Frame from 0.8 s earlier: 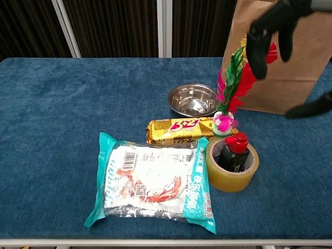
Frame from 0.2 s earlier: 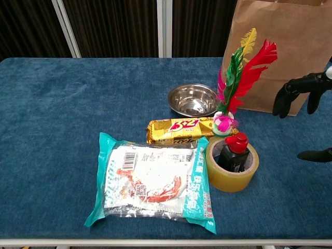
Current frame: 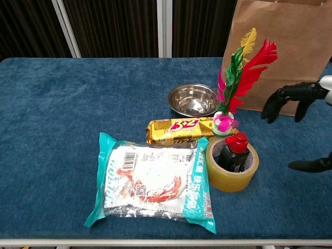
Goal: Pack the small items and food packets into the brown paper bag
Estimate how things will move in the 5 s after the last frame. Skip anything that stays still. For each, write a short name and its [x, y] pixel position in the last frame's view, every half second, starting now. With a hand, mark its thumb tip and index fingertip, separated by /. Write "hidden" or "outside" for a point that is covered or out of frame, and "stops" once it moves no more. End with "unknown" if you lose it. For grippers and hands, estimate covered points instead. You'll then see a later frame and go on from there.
teal and white food packet: [154, 182] [154, 182] [154, 182] [154, 182] [154, 182] [154, 182] [154, 176] [151, 164] [144, 136] [134, 103] [128, 81]
colourful feather shuttlecock: [240, 86] [239, 85] [240, 86] [240, 86] [240, 86] [238, 85] [237, 86] [267, 129] [269, 141] stops
five-fingered robot hand: [289, 165]/[264, 117] [210, 160]/[179, 111] [157, 182]/[117, 124] [154, 204]/[112, 144] [163, 198]/[124, 138] [158, 202]/[121, 143] [155, 193]/[129, 150] [153, 175]/[133, 137] [141, 139]/[130, 108] [135, 102]/[128, 72] [130, 79]/[124, 46]

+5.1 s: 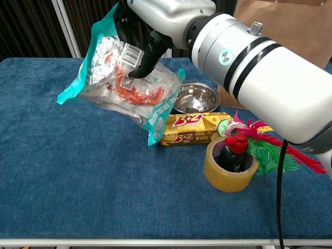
teal and white food packet: [127, 77] [123, 26] [148, 0] hidden hidden hidden [277, 0] [286, 2] [283, 10] stops
five-fingered robot hand: [130, 75]/[123, 41] [128, 13]/[121, 0] outside outside outside outside outside outside outside outside outside

